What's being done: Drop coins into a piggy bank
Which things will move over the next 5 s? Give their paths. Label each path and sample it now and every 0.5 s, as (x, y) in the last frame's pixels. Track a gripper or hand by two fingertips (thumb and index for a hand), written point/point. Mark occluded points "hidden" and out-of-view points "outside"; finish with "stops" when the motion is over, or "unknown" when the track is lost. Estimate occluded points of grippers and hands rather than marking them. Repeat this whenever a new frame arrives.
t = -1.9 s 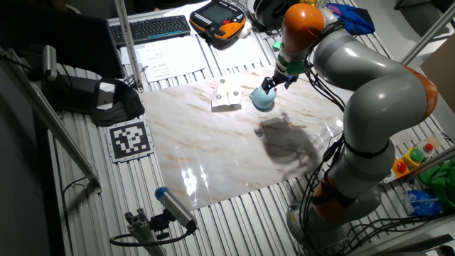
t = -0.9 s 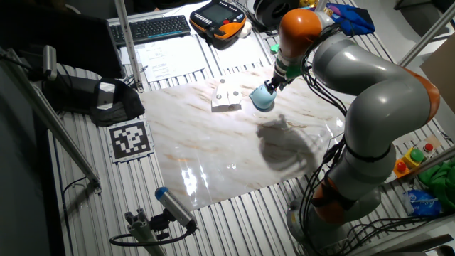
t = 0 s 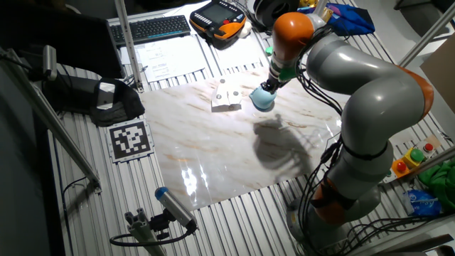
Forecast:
gripper: (270, 93)/(270, 93) (264, 97)/(264, 97) (259, 103)/(259, 103) (256, 107)/(256, 107) (255, 108)/(255, 108) (255, 108)/(255, 108) (255, 108)/(255, 108) (252, 105)/(252, 105) (242, 101)/(242, 101) (235, 97)/(235, 97) (230, 94)/(230, 94)

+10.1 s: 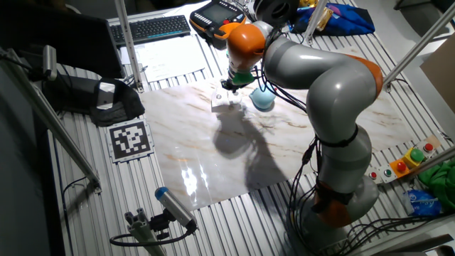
gripper: (233, 91)/(233, 91) (228, 91)/(228, 91) (228, 90)/(228, 90) (227, 91)/(227, 91) stops

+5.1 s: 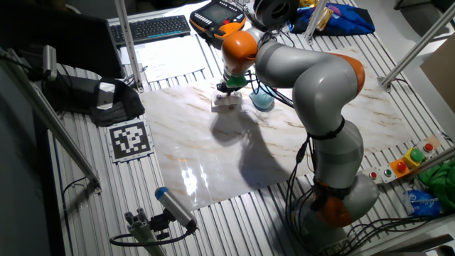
small silver coin: (229, 96) (230, 91) (237, 83) (245, 84) (250, 85) (254, 86) (258, 86) stops
gripper: (227, 93)/(228, 93) (229, 89)/(229, 89) (236, 81)/(236, 81) (244, 82)/(245, 82) (249, 84)/(249, 84) (254, 83)/(254, 83) (258, 84)/(258, 84) stops

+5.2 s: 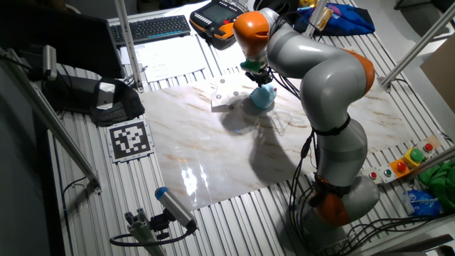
gripper: (259, 85)/(259, 86) (259, 86)/(259, 86) (260, 86)/(260, 86) (260, 88)/(261, 88) (260, 87)/(260, 87) (260, 87)/(260, 87) (257, 86)/(262, 88) (256, 83)/(257, 83) (247, 77)/(247, 77) (237, 75)/(237, 75) (230, 75)/(230, 75)

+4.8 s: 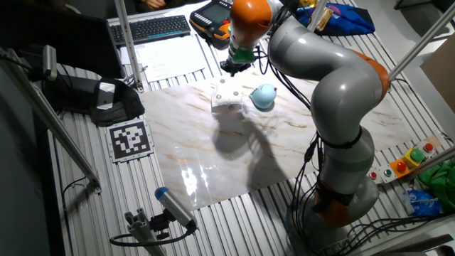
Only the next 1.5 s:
human hand: (162, 1)/(164, 5) (165, 5)/(166, 10) (168, 8)/(168, 14) (171, 10)/(170, 18)

